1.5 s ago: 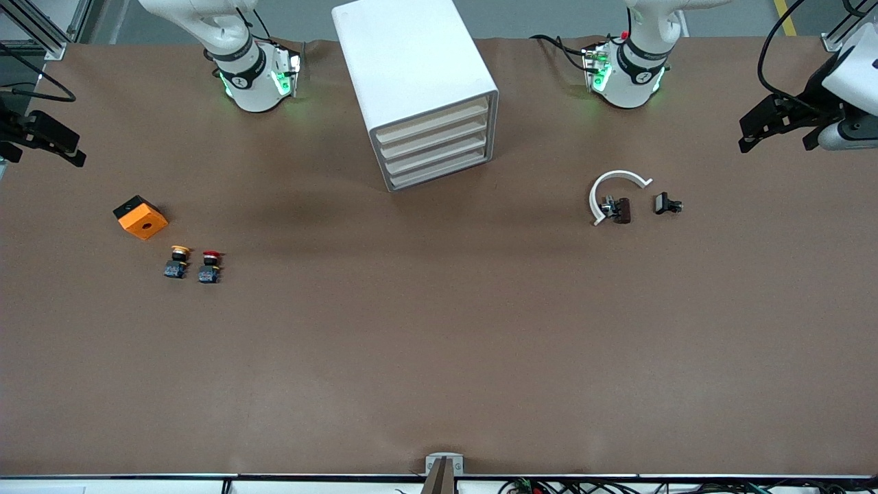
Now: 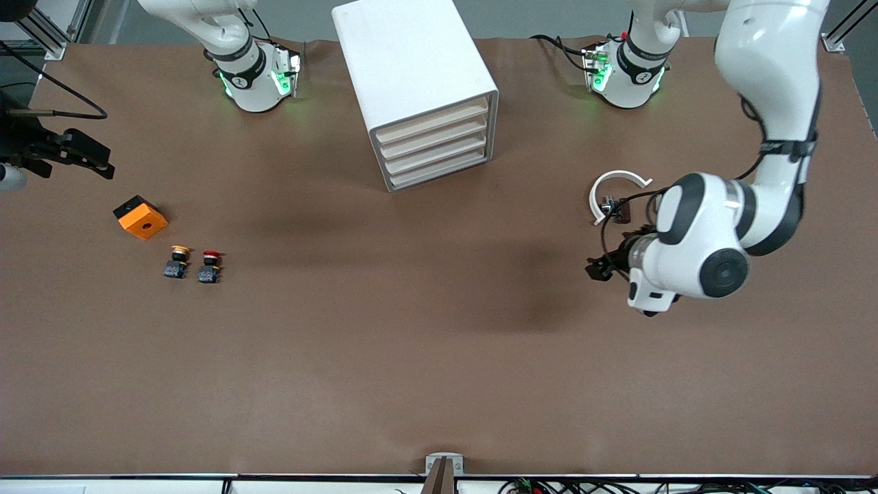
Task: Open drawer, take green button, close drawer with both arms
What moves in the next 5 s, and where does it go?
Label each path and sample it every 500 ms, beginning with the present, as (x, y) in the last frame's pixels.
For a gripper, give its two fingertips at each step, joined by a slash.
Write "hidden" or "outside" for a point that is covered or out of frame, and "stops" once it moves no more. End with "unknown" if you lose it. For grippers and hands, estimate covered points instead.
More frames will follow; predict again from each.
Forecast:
white drawer: (420, 125) (420, 125) (420, 125) (420, 125) (420, 125) (420, 125) (420, 125) (420, 125) (421, 127) (424, 132) (429, 142)
robot's left gripper: (591, 262)/(623, 237) (536, 258)/(552, 224) (494, 240)/(500, 204) (469, 219)/(464, 188) (454, 197)/(447, 172) (452, 175)/(446, 155) (444, 161)/(442, 148) (441, 154)/(440, 144) (441, 151)/(441, 147) (442, 154)/(442, 150) (456, 182)/(455, 178)
robot's right gripper: (52, 172)/(110, 174) (69, 177)/(126, 178) (112, 190)/(166, 201) (166, 208)/(207, 239) (197, 228)/(219, 271) (229, 234)/(259, 272) (214, 231)/(263, 249) (211, 226)/(261, 239) (244, 202)/(289, 223) (329, 157)/(362, 191) (370, 168)/(393, 206)

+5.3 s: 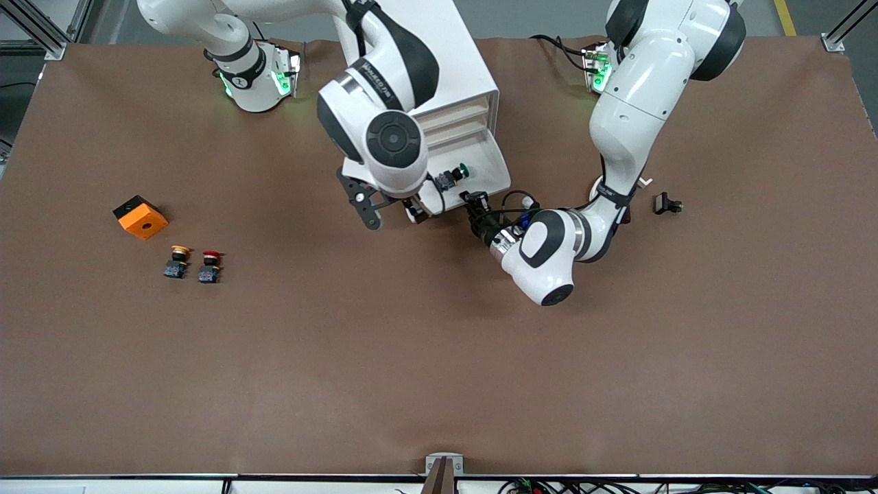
green button: (451, 177) (455, 190) hidden hidden hidden hidden hidden (320, 200) (280, 212) (239, 233) (230, 248)
robot's left gripper: (462, 197)/(462, 193) (472, 225)/(471, 210) (494, 254)/(496, 219) (573, 287)/(587, 247) (609, 300)/(642, 270) (576, 286)/(615, 270) (536, 254)/(574, 246) (506, 239)/(540, 228) (485, 211)/(519, 201) (471, 198)/(504, 187) (457, 182)/(490, 171)
robot's right gripper: (392, 174)/(413, 210) (433, 169)/(459, 199) (430, 179)/(455, 207) (430, 180)/(455, 207) (436, 183)/(455, 204) (440, 188)/(451, 199) (432, 184)/(443, 197) (342, 194)/(359, 204) (266, 221)/(285, 224) (222, 244)/(241, 244) (210, 261)/(228, 260)

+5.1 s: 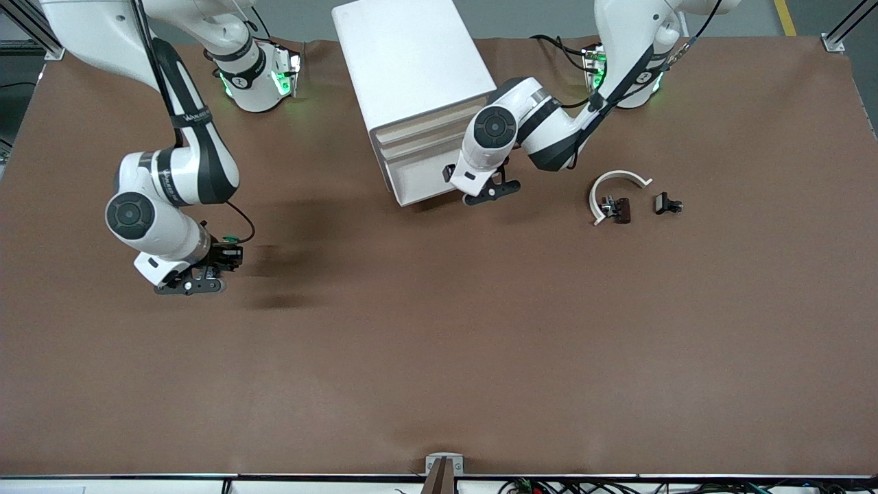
white drawer: (428, 143) (428, 143) (428, 143) (426, 139) (423, 132) (420, 126) stops
green button: (229, 252) (235, 258) (240, 263) stops
robot's left gripper: (455, 178)/(489, 168) (457, 181)/(490, 170) (458, 189)/(492, 177) (459, 202)/(492, 192) (454, 199)/(486, 188) (435, 176)/(467, 165) (429, 167)/(461, 156) (446, 220)/(475, 201) (553, 286)/(584, 260) (661, 295)/(703, 273) (720, 250)/(776, 237)
robot's right gripper: (215, 264)/(233, 263) (227, 274)/(243, 273) (223, 276)/(245, 275) (206, 272)/(244, 271) (167, 242)/(209, 243) (109, 195)/(158, 198) (40, 165)/(97, 171) (23, 164)/(83, 171) (21, 167)/(80, 173) stops

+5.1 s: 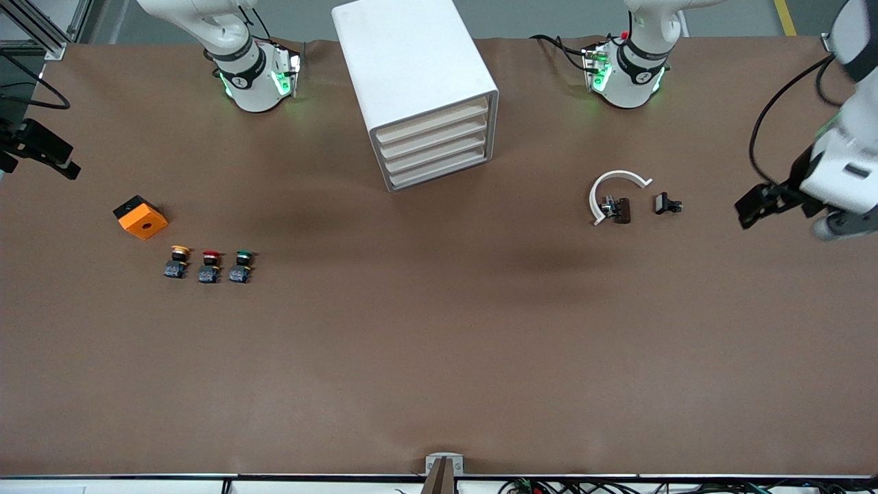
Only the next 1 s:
robot's left gripper: (742, 228)/(799, 216) (754, 169)/(812, 164) (746, 158)/(802, 154)

